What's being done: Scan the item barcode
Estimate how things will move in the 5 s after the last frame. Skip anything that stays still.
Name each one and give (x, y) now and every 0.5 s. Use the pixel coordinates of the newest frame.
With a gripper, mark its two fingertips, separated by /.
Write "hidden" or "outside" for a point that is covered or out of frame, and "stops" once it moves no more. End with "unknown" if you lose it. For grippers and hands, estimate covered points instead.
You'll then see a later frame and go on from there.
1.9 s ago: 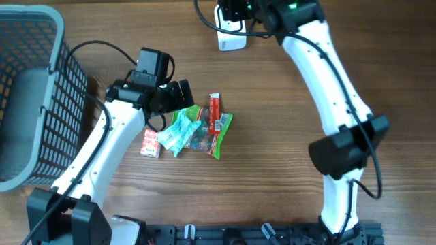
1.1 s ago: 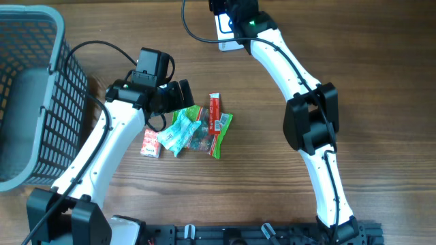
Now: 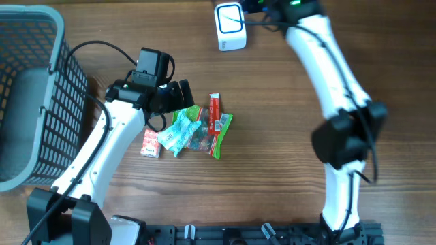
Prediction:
small jar with green lid: hidden hidden hidden (341, 73) (351, 76) (360, 79) (363, 100) (361, 108) stops
robot's right gripper: outside (322, 51)/(344, 55) (328, 67)/(350, 71) (329, 73)/(351, 77) (330, 76)/(353, 79) (347, 71)/(374, 77) (348, 100)/(369, 108) (349, 94)/(381, 108) (300, 67)/(316, 76) (205, 102)/(218, 102) (210, 96)/(223, 98)

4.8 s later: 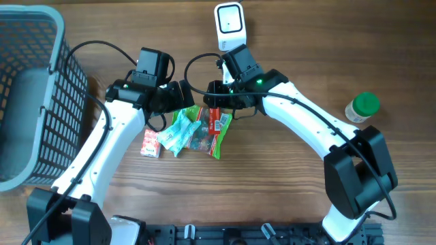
red stick sachet: (215, 114) (215, 114) (215, 114) (222, 111) (259, 98) (265, 113) (267, 119) (267, 119) (263, 116) (260, 117) (264, 126)
robot's right gripper: (206, 99)/(219, 100) (211, 103)/(222, 105) (212, 106)/(220, 108) (216, 110)/(216, 110) (268, 92)/(268, 92) (263, 106)/(280, 117) (274, 119)/(274, 119) (246, 126)/(247, 127) (263, 92)/(264, 92) (274, 100)/(274, 101) (287, 131)/(288, 131)

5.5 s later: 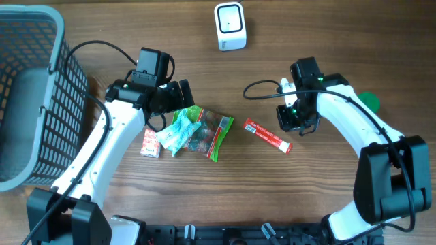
red stick sachet: (268, 136) (268, 137) (268, 137) (268, 137) (269, 130) (262, 119) (255, 114) (253, 102) (253, 34) (247, 9) (241, 23)
robot's left gripper: (156, 105)/(188, 96) (156, 105)/(188, 96) (156, 105)/(188, 96) (156, 105)/(188, 96) (156, 105)/(188, 96) (156, 105)/(188, 96) (146, 95)/(175, 81) (119, 95)/(145, 76) stops
robot's right gripper: (282, 127)/(288, 126) (281, 141)/(291, 137) (279, 141)/(285, 138) (278, 148)/(284, 145) (279, 141)/(279, 141) (266, 134)/(267, 134) (264, 131)/(264, 130) (261, 126)/(261, 126) (275, 38)/(276, 38) (253, 23)/(254, 23) (251, 34)/(252, 33)

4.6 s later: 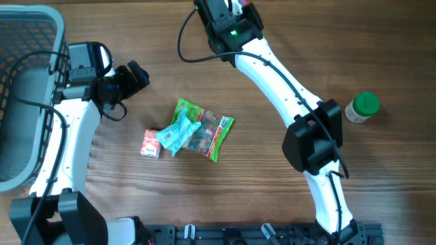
red stick sachet: (245, 7) (240, 27) (241, 26) (242, 25) (242, 25) hidden hidden hidden hidden (320, 107) (320, 108)
robot's right gripper: (255, 14)/(255, 14) (248, 38)/(249, 37) (250, 45)/(250, 44) (249, 49)/(250, 48) (247, 52)/(248, 51) (253, 38)/(253, 37) (265, 24)/(265, 23) (259, 37)/(259, 36) (307, 58)/(308, 57) (319, 114)/(328, 113) (309, 97)/(320, 97)

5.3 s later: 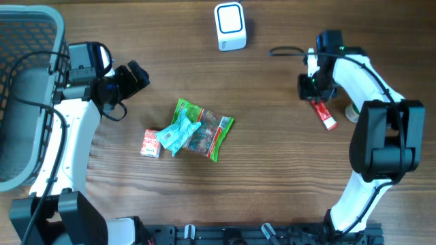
red stick sachet: (321, 110) (325, 108) (329, 107) (331, 106) (331, 106) (331, 106) hidden hidden (331, 106) stops
teal packet: (177, 133) (177, 133) (177, 133) (177, 133) (177, 133) (187, 116) (246, 116) (252, 124) (258, 131) stops
robot's right gripper: (305, 97)/(307, 97) (323, 109)/(324, 109) (232, 100)/(243, 97) (172, 136)/(189, 121) (180, 127)/(193, 118) (196, 114)/(196, 114) (260, 113)/(261, 113) (259, 118)/(270, 115) (255, 128)/(268, 126) (251, 130)/(271, 127) (249, 126)/(278, 118)

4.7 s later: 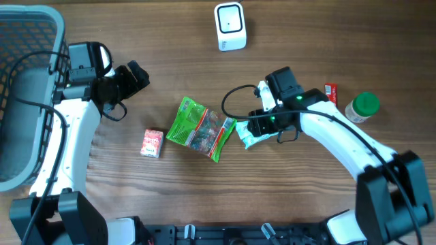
teal packet: (258, 131) (258, 131) (258, 131) (256, 128) (266, 118) (268, 90) (274, 57) hidden (234, 10) (234, 12) (236, 15)
robot's right gripper: (249, 127)/(267, 123) (257, 125)/(287, 118) (261, 131)/(281, 128) (265, 128)/(266, 127) (275, 121)/(277, 120) (274, 102)/(276, 101) (280, 16)/(283, 15) outside (239, 15)/(240, 13) (239, 12)/(239, 11) (241, 16)/(241, 15)

